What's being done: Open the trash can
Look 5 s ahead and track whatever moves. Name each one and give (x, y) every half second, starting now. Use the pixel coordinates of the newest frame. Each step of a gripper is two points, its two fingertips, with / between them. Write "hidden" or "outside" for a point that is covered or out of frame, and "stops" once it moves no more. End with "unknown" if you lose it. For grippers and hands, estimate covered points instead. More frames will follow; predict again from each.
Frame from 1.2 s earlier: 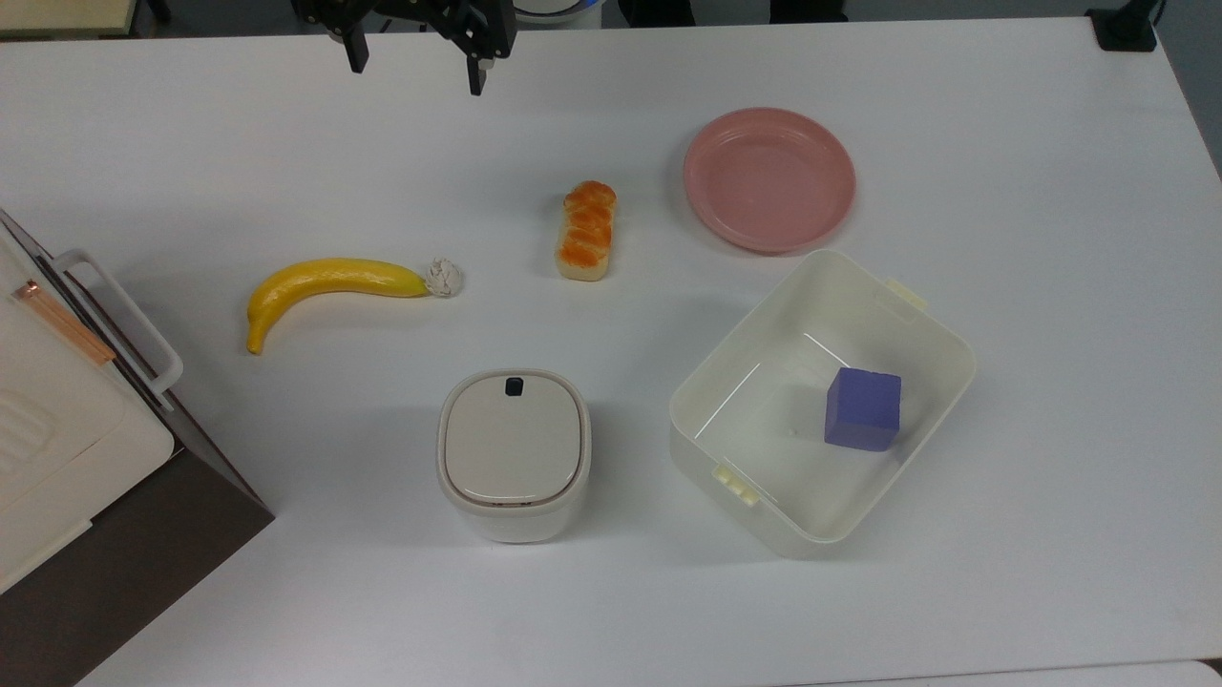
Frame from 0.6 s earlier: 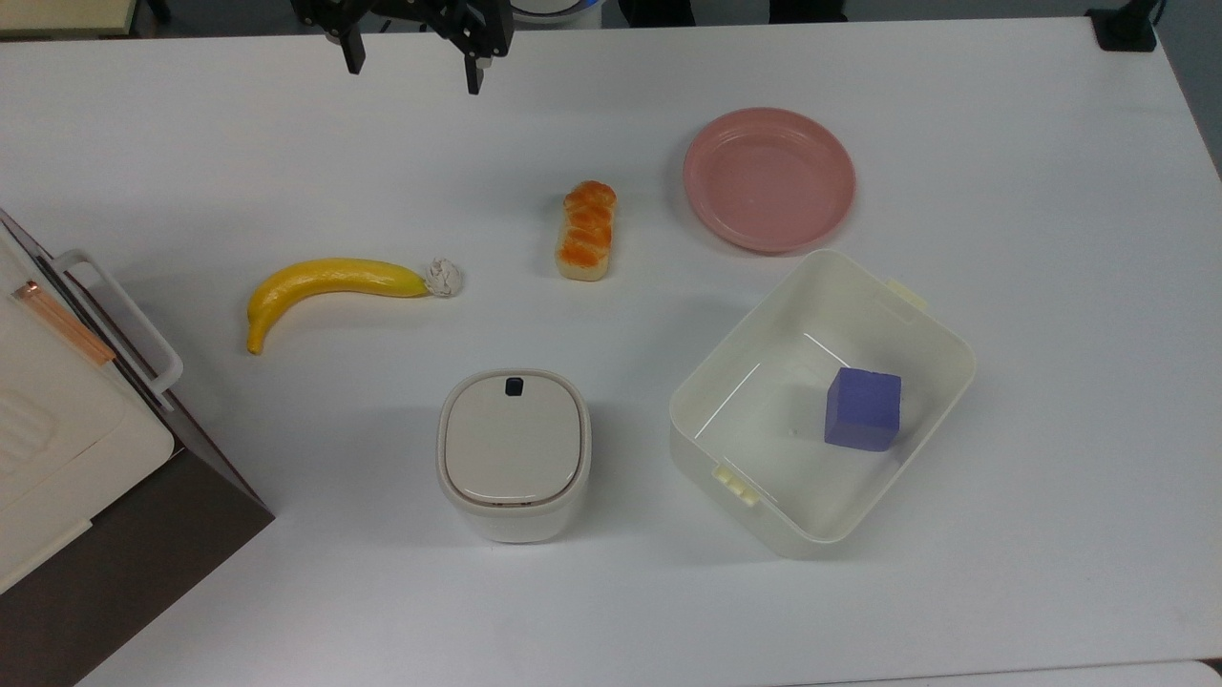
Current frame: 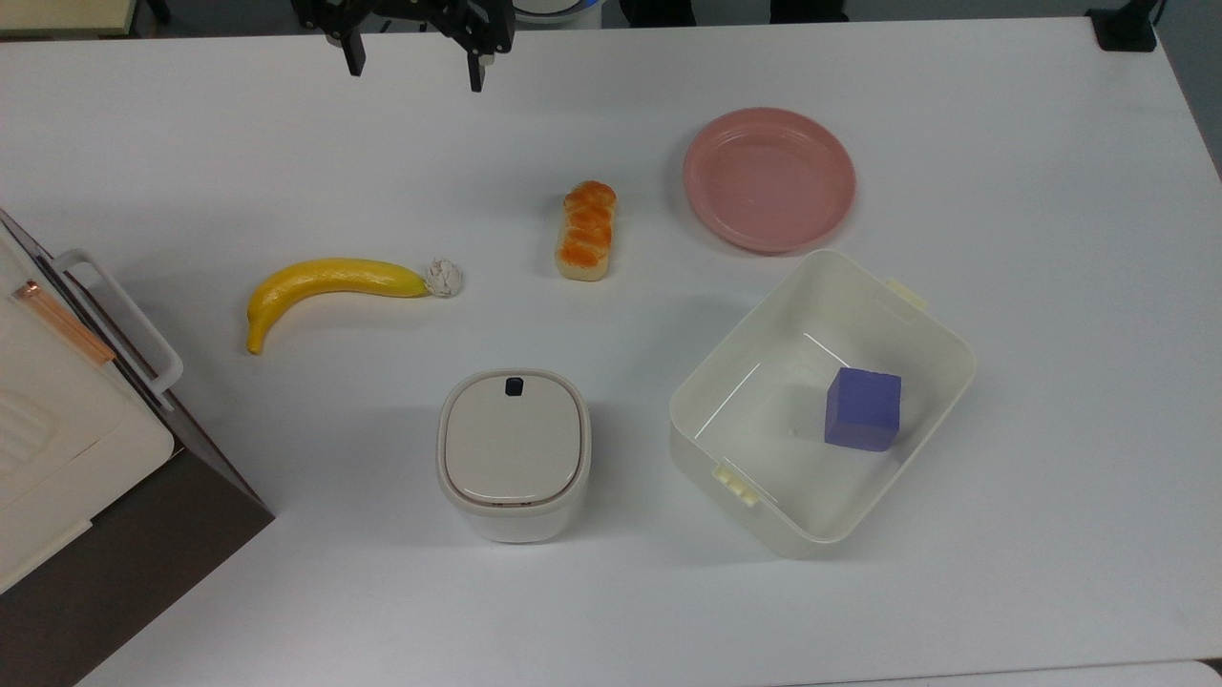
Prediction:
gripper: (364, 71)/(473, 86) (369, 76)/(477, 90) (369, 77)/(477, 90) (378, 80)/(484, 92) (424, 163)/(474, 169) (447, 283)/(448, 284) (493, 369)/(494, 369) (492, 383)/(493, 383) (499, 390)/(500, 391) (497, 391)/(498, 391) (334, 329)/(334, 330)

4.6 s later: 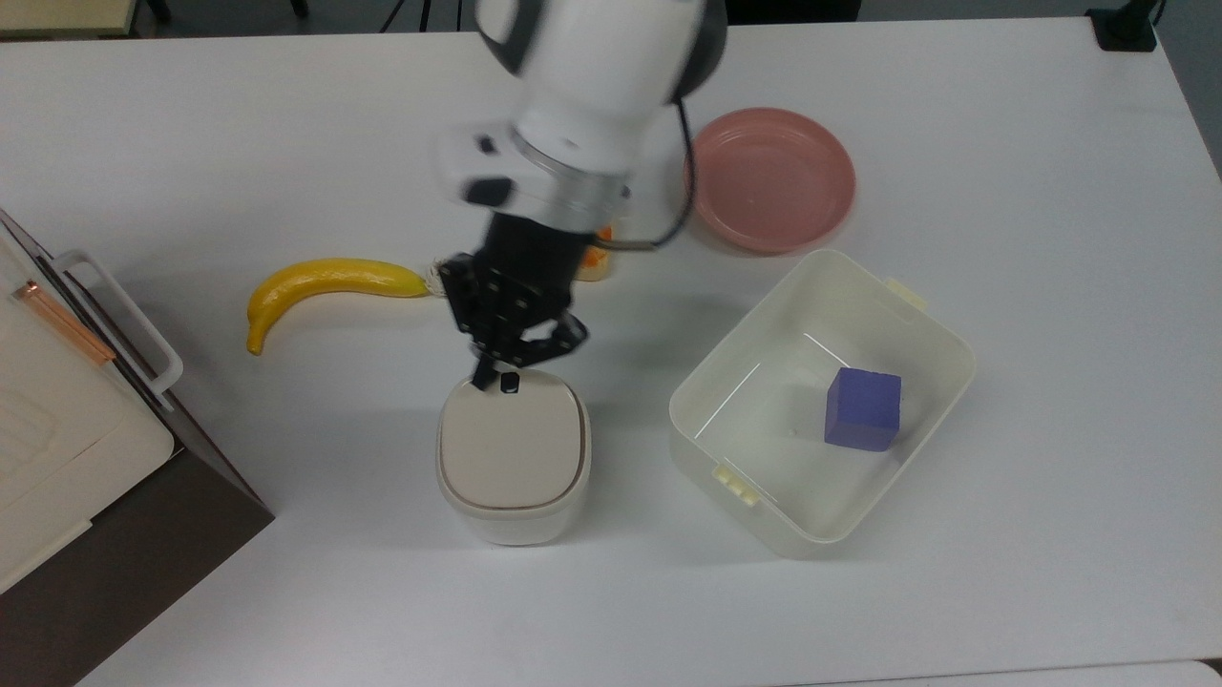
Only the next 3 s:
gripper: (481, 385)/(482, 385) (319, 303)/(320, 303) (411, 109)/(412, 109) (411, 70)/(425, 69) (411, 98)/(490, 94) (384, 93)/(496, 92) (392, 80)/(500, 82)

